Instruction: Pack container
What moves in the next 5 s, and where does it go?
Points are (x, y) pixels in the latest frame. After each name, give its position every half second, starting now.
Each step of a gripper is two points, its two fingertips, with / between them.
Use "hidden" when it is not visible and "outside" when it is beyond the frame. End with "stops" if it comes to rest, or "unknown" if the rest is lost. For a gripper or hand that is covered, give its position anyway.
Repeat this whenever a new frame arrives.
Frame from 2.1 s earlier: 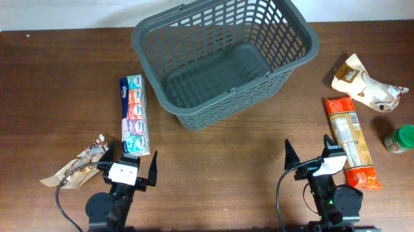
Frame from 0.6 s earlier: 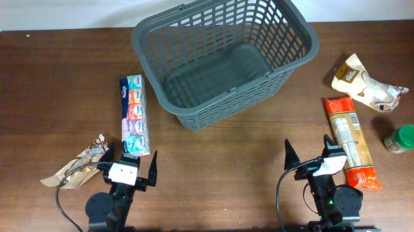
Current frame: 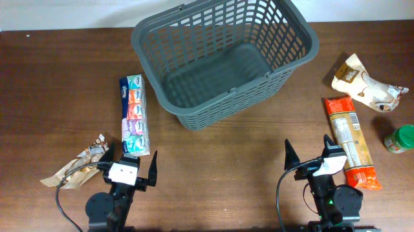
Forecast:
robot's left gripper: (118, 144)/(153, 151) (118, 144)/(153, 151) (152, 150)/(178, 167) (117, 151)/(154, 161) (97, 126)/(144, 143) (104, 85)/(149, 107) (188, 141)/(217, 187) (200, 125)/(238, 155) (231, 150)/(242, 159) (237, 131)/(237, 131) (244, 129)/(244, 129)
robot's right gripper: (289, 141)/(322, 136) (288, 141)/(320, 136) (271, 151)/(293, 142) (293, 147)/(319, 138) (337, 117)/(379, 104) (325, 82)/(366, 80) (307, 45)/(346, 43) (315, 57)/(356, 63) (329, 26)/(329, 26) (283, 45)/(283, 45) (285, 52)/(285, 52)

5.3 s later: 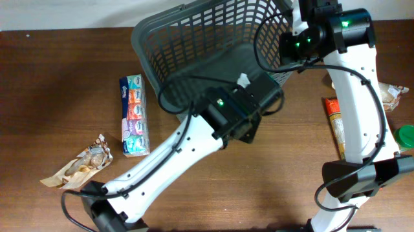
grey plastic basket: (225, 63) (226, 58) (227, 53) (232, 51) stops
robot's left gripper: (236, 122)/(236, 122) (221, 113)/(221, 113) (202, 105)/(202, 105) (184, 98)/(184, 98) (178, 93)/(178, 93) (86, 97)/(133, 89) (31, 112)/(72, 89) (45, 116)/(83, 95) (48, 127)/(87, 106) stops
robot's right gripper: (289, 54)/(289, 54) (293, 57)/(293, 57) (293, 61)/(293, 61) (294, 69)/(295, 69) (294, 64)/(294, 64) (350, 39)/(400, 45) (392, 99)/outside (411, 113)/outside (412, 120)/outside (410, 115)/outside (402, 120)/outside

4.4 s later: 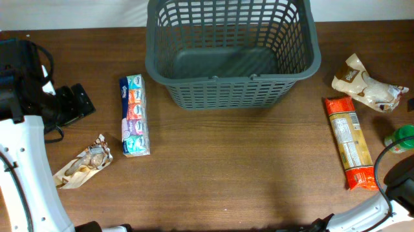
robot's right gripper: (412, 114)/outside (403, 120)/outside (408, 126)/outside (408, 122)/outside (399, 115)/outside (398, 117)/outside (401, 120)/outside (405, 123)/outside (394, 129)/(413, 155) (389, 129)/(408, 154) (386, 130)/(405, 155)

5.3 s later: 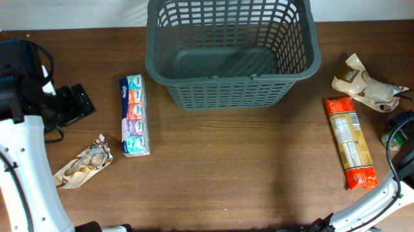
green-lidded jar: (397, 137) (403, 87) (382, 39) (282, 8) hidden (261, 55) hidden hidden (261, 79) stops
robot's right gripper: (388, 134)/(400, 149) (383, 123)/(394, 139) (383, 3)/(403, 16) (248, 15)/(273, 14) (247, 39)/(267, 39) (249, 59)/(267, 60) (248, 77)/(266, 77) (249, 87)/(266, 87) (244, 76)/(273, 76) (307, 12)/(346, 21) (383, 53)/outside

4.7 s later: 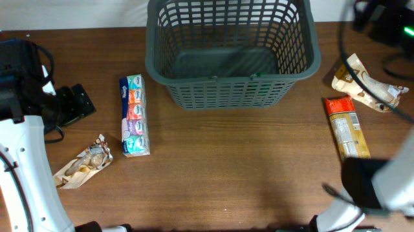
robot's right gripper: (360, 6)/(405, 21) (371, 92)/outside (341, 109)/(383, 111) (342, 114)/(381, 114) (340, 126)/(373, 129) (341, 133)/(374, 135) (337, 133)/(369, 135) (335, 140)/(366, 137) (351, 147)/(383, 146) (346, 149)/(375, 149) (340, 149)/(369, 148)

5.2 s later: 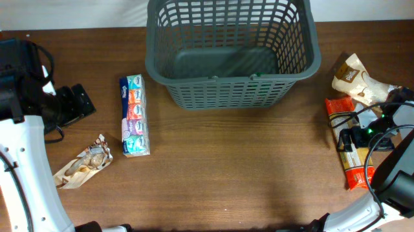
orange spaghetti packet: (351, 143) (351, 143) (353, 141) (355, 138) (363, 127) (388, 63) (341, 5) (254, 9) (243, 31) (238, 43) (232, 55)
robot's right gripper: (339, 150)/(367, 150) (339, 148)/(368, 147) (338, 149)/(365, 149) (351, 147)/(354, 147) (357, 138)/(358, 139) (396, 68)/(397, 69) outside outside (244, 35)/(245, 34) (245, 49)/(246, 48) (239, 58)/(239, 57)

